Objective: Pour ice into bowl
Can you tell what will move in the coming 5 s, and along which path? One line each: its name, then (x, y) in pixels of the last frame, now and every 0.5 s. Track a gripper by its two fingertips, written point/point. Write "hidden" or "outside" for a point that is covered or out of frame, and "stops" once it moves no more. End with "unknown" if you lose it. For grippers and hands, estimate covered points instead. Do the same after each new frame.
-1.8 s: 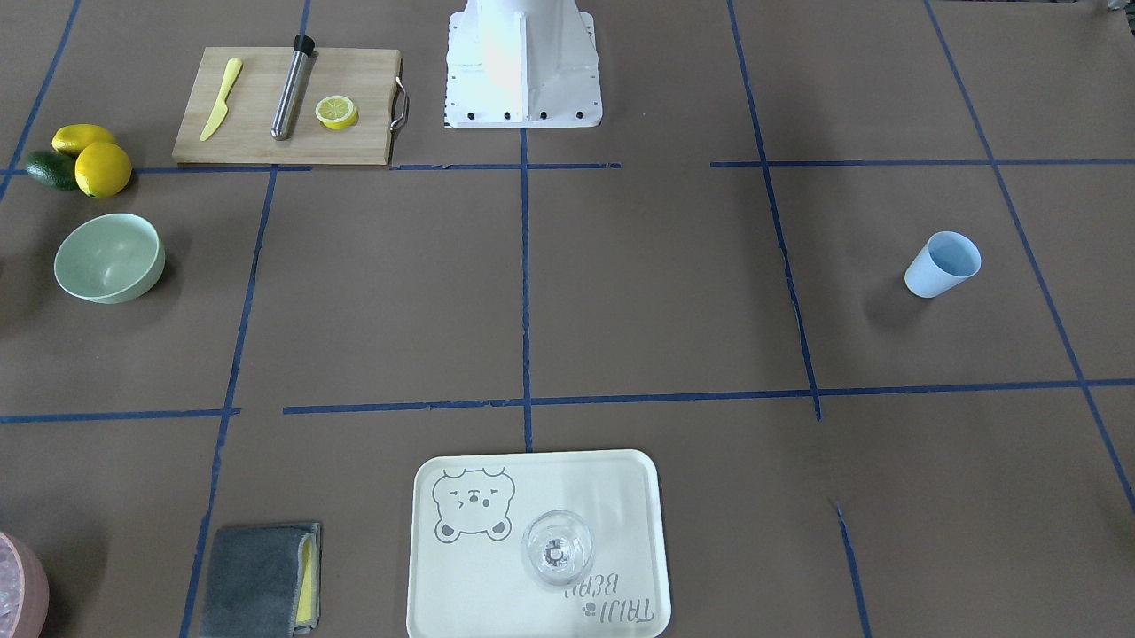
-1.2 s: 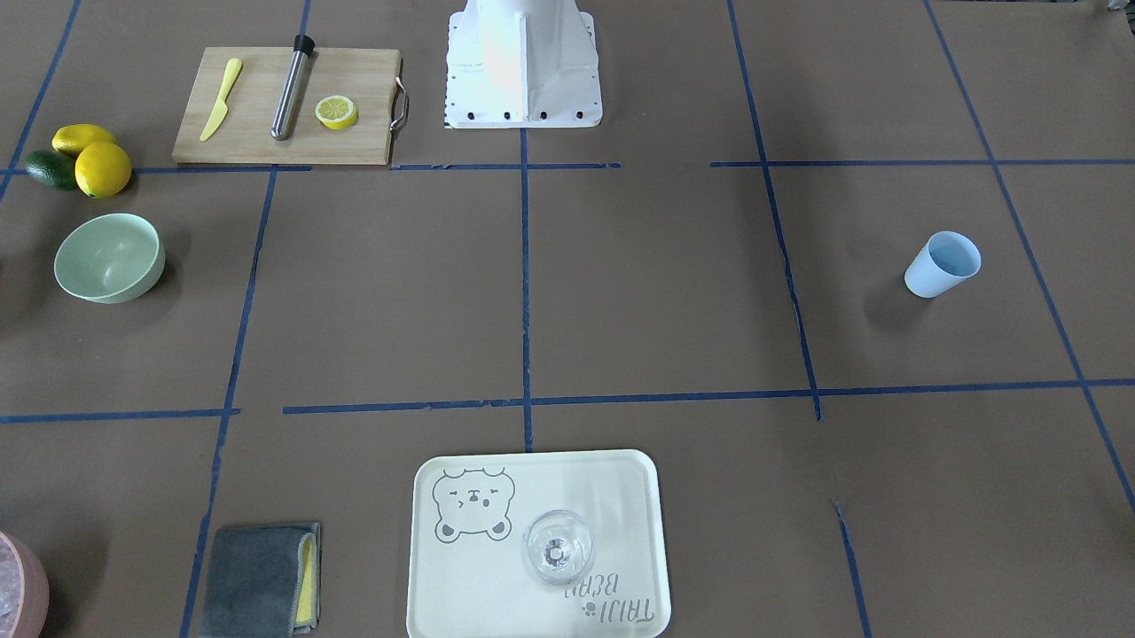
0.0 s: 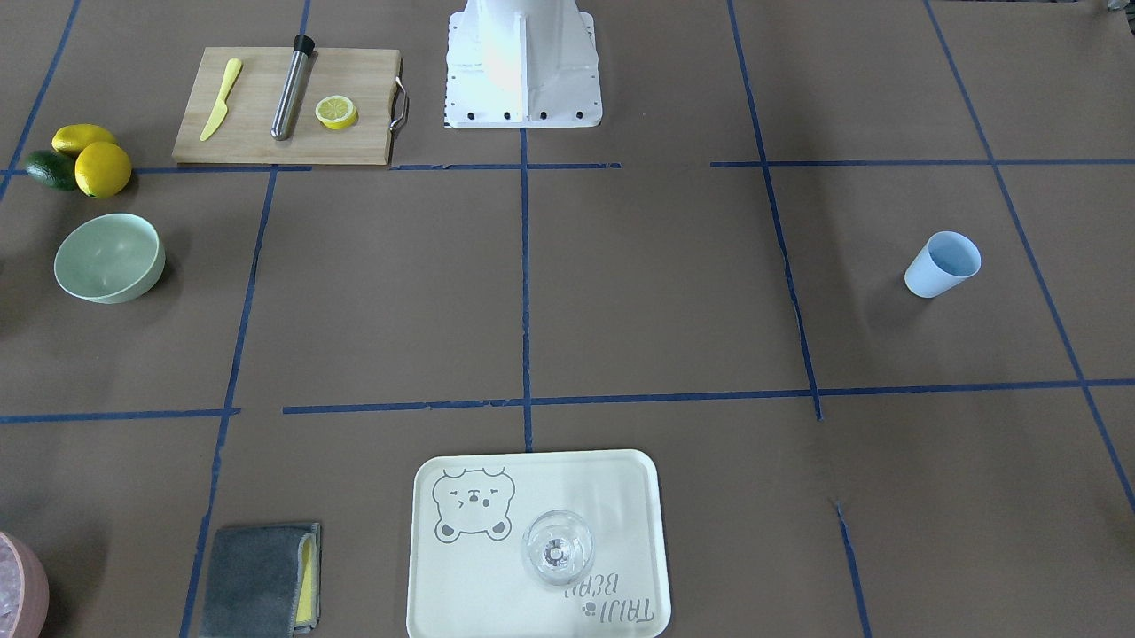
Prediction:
light green bowl: (110, 259) (110, 259) (110, 259) (114, 256) (138, 251) (276, 249) (414, 247) (572, 250) (582, 257) (592, 264) (596, 268)
robot's left gripper: outside outside outside outside outside outside outside outside outside outside/(1115, 187) (1130, 220)/(1064, 185)
robot's right gripper: outside (70, 261)/(11, 270) (101, 268)/(47, 273) (91, 268)/(64, 270) (99, 259)/(97, 259) (192, 257)/(190, 258) (376, 257)/(374, 257) (533, 249)/(531, 248) (558, 260)/(556, 260) (568, 260)/(550, 256) (535, 248)/(479, 238)

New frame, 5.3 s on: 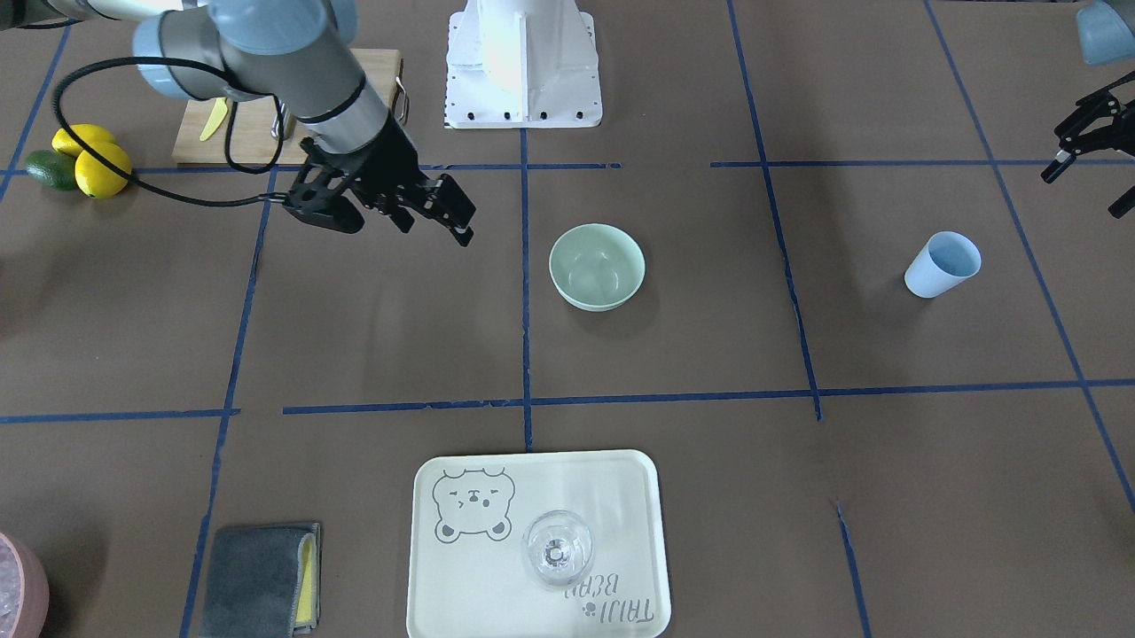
light blue cup: (942, 264) (942, 264) (942, 264) (942, 264) (942, 264) (942, 264) (942, 264) (942, 264) (942, 264) (937, 263) (865, 239)
robot's left gripper: (1112, 214)/(1048, 182) (1053, 218)/(995, 195) (993, 228)/(939, 219) (971, 213)/(919, 210) (965, 228)/(910, 231) (958, 251)/(902, 256) (948, 266)/(892, 271) (961, 274)/(906, 282) (964, 283)/(911, 291) (964, 288)/(923, 294) (944, 270)/(894, 271)
robot's right gripper: (470, 241)/(415, 229) (400, 242)/(346, 229) (395, 246)/(342, 232) stops

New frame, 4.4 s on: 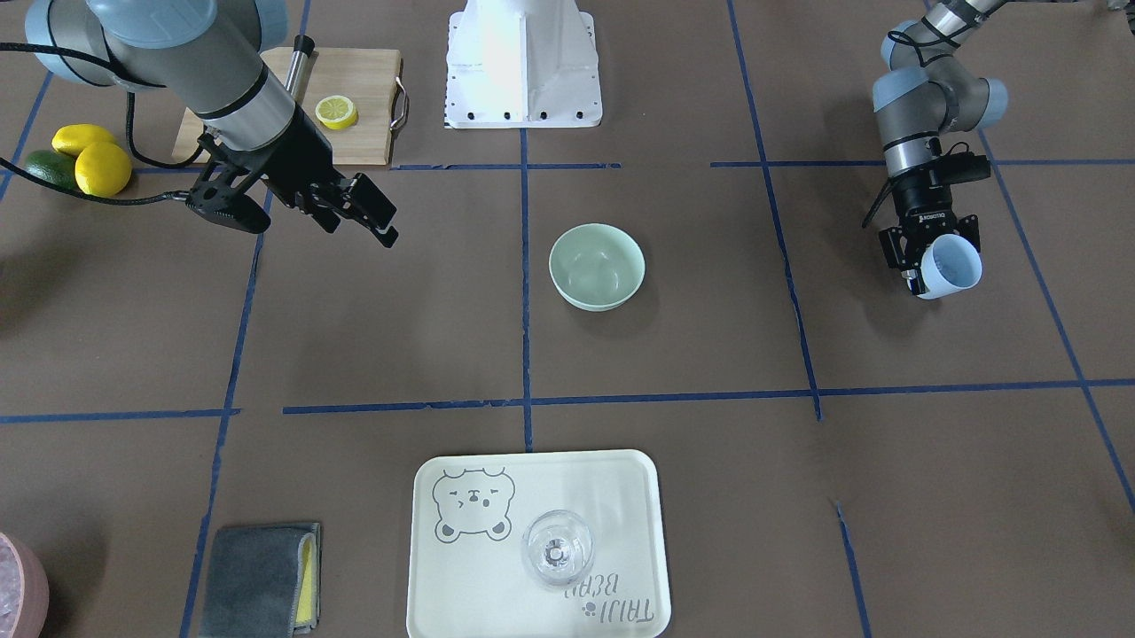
light blue cup: (945, 266) (874, 242) (802, 218) (723, 206) (670, 215) (668, 237) (673, 251) (671, 253) (669, 250) (670, 244) (670, 237)
clear ice cubes: hidden hidden (766, 209) hidden hidden hidden hidden hidden hidden hidden (592, 276)
robot's left gripper: (964, 288)/(923, 295) (948, 274)/(900, 275) (867, 250)/(815, 247) (732, 228)/(686, 224) (670, 244)/(639, 243) (668, 263)/(652, 265) (677, 273)/(676, 276) (671, 273)/(678, 277) (671, 273)/(684, 277) (671, 270)/(684, 274) (672, 256)/(678, 264)
robot's right gripper: (392, 242)/(339, 229) (390, 243)/(336, 230) (363, 253)/(310, 237) (348, 258)/(295, 242) stops

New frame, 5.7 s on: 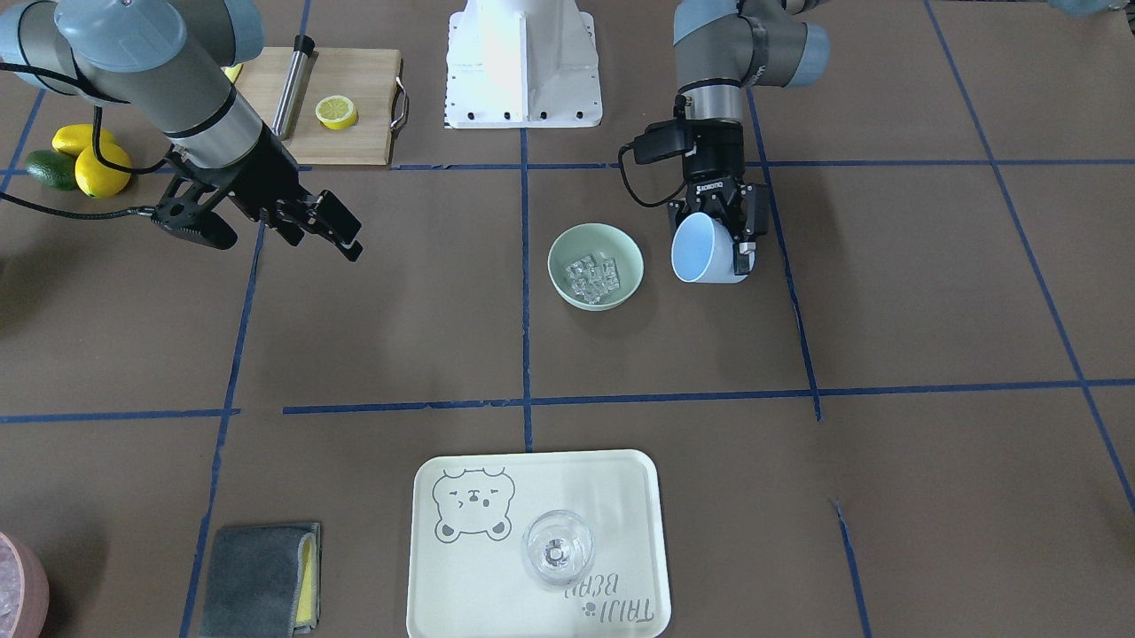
light blue cup: (708, 250) (800, 248) (892, 246) (935, 245) (929, 245) (924, 245) (918, 245) (913, 245) (908, 246) stops
robot's left gripper: (737, 276)/(700, 279) (805, 279)/(757, 281) (905, 272)/(856, 283) (973, 265)/(926, 275) (948, 263)/(908, 269) (945, 266)/(905, 272) (934, 268)/(894, 273) (930, 265)/(887, 271) (930, 259)/(877, 266) (908, 251)/(856, 254) (902, 243)/(849, 245)
robot's right gripper: (357, 256)/(303, 242) (361, 255)/(307, 242) (363, 255)/(308, 243) (364, 255)/(309, 242) (364, 253)/(309, 241) (364, 250)/(310, 238) (364, 250)/(310, 238) (365, 249)/(310, 238) (367, 246)/(312, 235) (369, 237)/(314, 228) (370, 233)/(315, 225)

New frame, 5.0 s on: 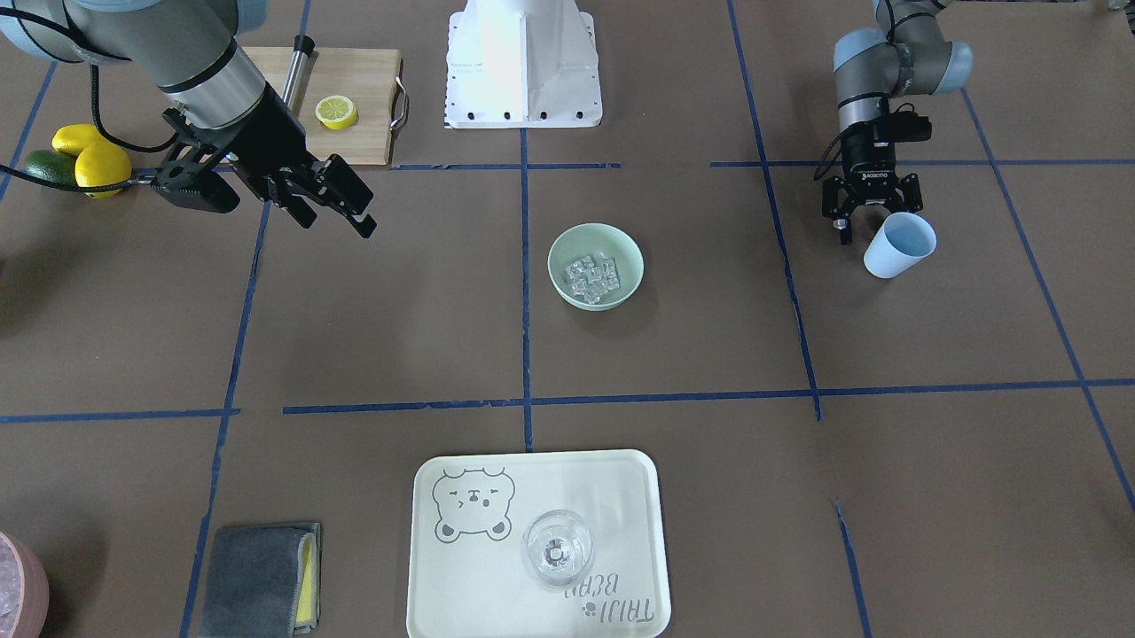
robot's left gripper: (902, 243)/(849, 245) (923, 230)/(870, 230) (942, 211)/(887, 206) (979, 194)/(923, 182) (1025, 192)/(965, 179) (1047, 204)/(984, 189) (1088, 242)/(1017, 227) outside/(1075, 260) outside/(1084, 257) stops
robot's right gripper: (370, 233)/(315, 225) (375, 230)/(320, 222) (382, 230)/(328, 221) (384, 230)/(329, 221) (382, 230)/(327, 221) (382, 229)/(327, 221) (400, 225)/(345, 218) (516, 225)/(459, 220) (583, 254)/(526, 247) (576, 269)/(522, 260) (557, 267)/(548, 266)

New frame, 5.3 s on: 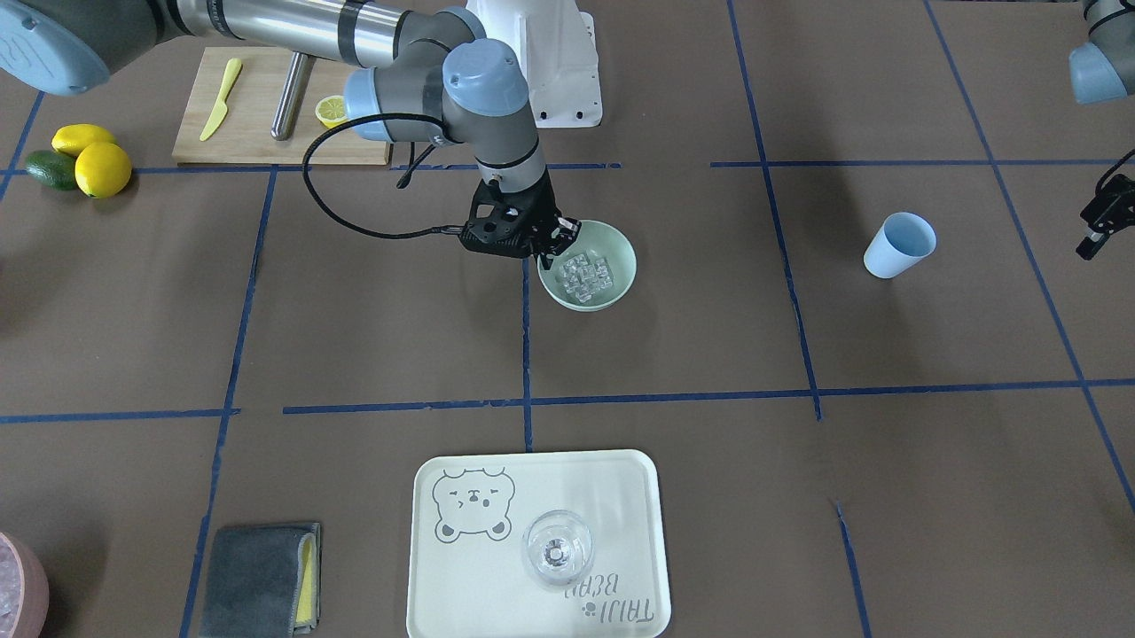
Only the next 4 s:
light green bowl: (587, 266) (432, 269) (276, 272) (185, 276) (158, 283) (131, 289) stops
clear ice cubes: (584, 275) (437, 278) (290, 280) (203, 285) (177, 290) (151, 296) stops
robot's left gripper: outside/(1086, 256) outside/(1085, 256) outside/(1085, 255) outside/(1085, 251) outside/(1085, 248) outside/(1085, 248) outside/(1085, 248) outside/(1090, 243) outside
robot's right gripper: (546, 264)/(544, 264) (435, 253)/(433, 253) (259, 269)/(257, 269) (130, 282)/(127, 282) (110, 289)/(108, 289) (104, 294)/(101, 294) (115, 299)/(87, 299) (63, 292)/(3, 298) outside

